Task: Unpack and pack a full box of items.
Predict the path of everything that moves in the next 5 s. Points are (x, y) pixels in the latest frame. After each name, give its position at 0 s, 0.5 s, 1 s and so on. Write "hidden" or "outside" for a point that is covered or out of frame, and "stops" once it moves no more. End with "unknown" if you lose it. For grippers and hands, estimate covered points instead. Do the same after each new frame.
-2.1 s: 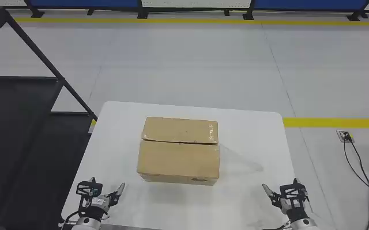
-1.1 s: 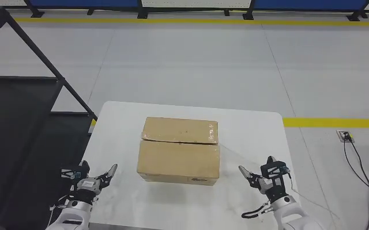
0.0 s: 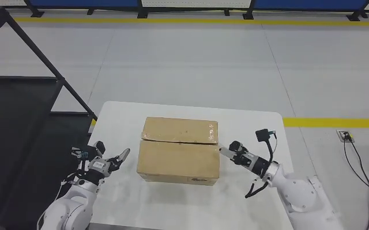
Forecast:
robot's left gripper: (113, 149) (112, 151) (115, 155) (126, 181) stops
robot's right gripper: (228, 149) (220, 148) (223, 176) (216, 189) (217, 170) (221, 143) (218, 130) (213, 105) (213, 105) (210, 94) (210, 99)

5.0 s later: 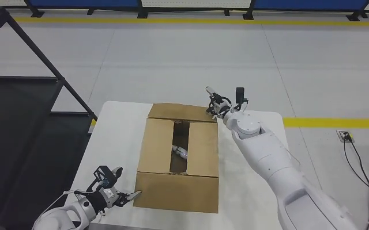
robot's left gripper: (128, 181) (130, 181) (125, 179) (106, 170) (109, 170) (118, 172) (135, 164) (123, 158) (101, 162) (111, 168) (102, 163)
robot's right gripper: (210, 99) (209, 100) (190, 105) (174, 128) (165, 132) (161, 121) (154, 121) (156, 119) (182, 106) (202, 104) (208, 104)

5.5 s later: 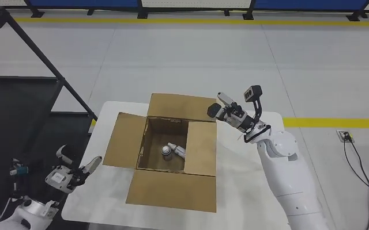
robot's left gripper: (83, 155) (149, 151) (163, 151) (182, 159) (192, 156) (197, 151) (214, 152) (231, 160) (235, 163) (236, 162) (235, 158)
robot's right gripper: (216, 103) (241, 123) (247, 128) (253, 140) (257, 143) (264, 141) (280, 144) (290, 146) (291, 146) (290, 146) (296, 140)

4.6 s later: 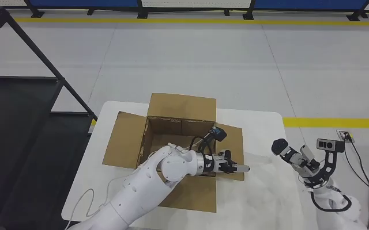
dark aerosol can: hidden hidden (167, 154) (167, 154) (167, 154) (167, 154) (167, 154) hidden hidden (177, 139) (237, 161)
robot's left gripper: (236, 162) (234, 156) (184, 142) (88, 157) (71, 170) (64, 166) (59, 167) stops
robot's right gripper: (290, 146) (296, 138) (264, 128) (188, 135) (176, 136) (170, 147) (165, 150) (161, 150) (156, 140) (180, 133) (252, 155)

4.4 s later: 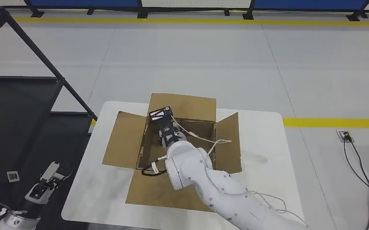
dark aerosol can: (165, 135) (225, 157) (274, 173) (275, 172) (276, 170) (276, 169) (276, 169) hidden hidden (276, 169) (276, 169)
robot's right gripper: (168, 131) (242, 147) (282, 180) (283, 171) (283, 168) (282, 167) (270, 141) (184, 127) (174, 144) (179, 152) (181, 152)

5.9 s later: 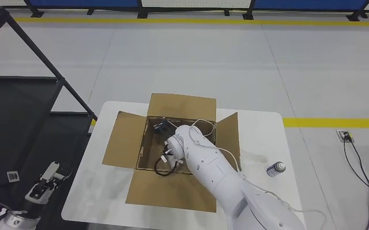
white spray bottle: (171, 155) (168, 158) hidden (174, 159) (168, 151) (161, 147) (161, 145) (178, 140) (216, 159) (254, 179) (284, 194)
robot's left gripper: (59, 167) (59, 167) (63, 167) (60, 167) (60, 166) (69, 164) (72, 162) (73, 163) (79, 163) (86, 162) (83, 161)
robot's right gripper: (173, 147) (170, 146) (171, 152) (174, 157) (170, 153) (163, 149) (162, 149) (181, 146) (238, 160) (279, 195) (283, 200)

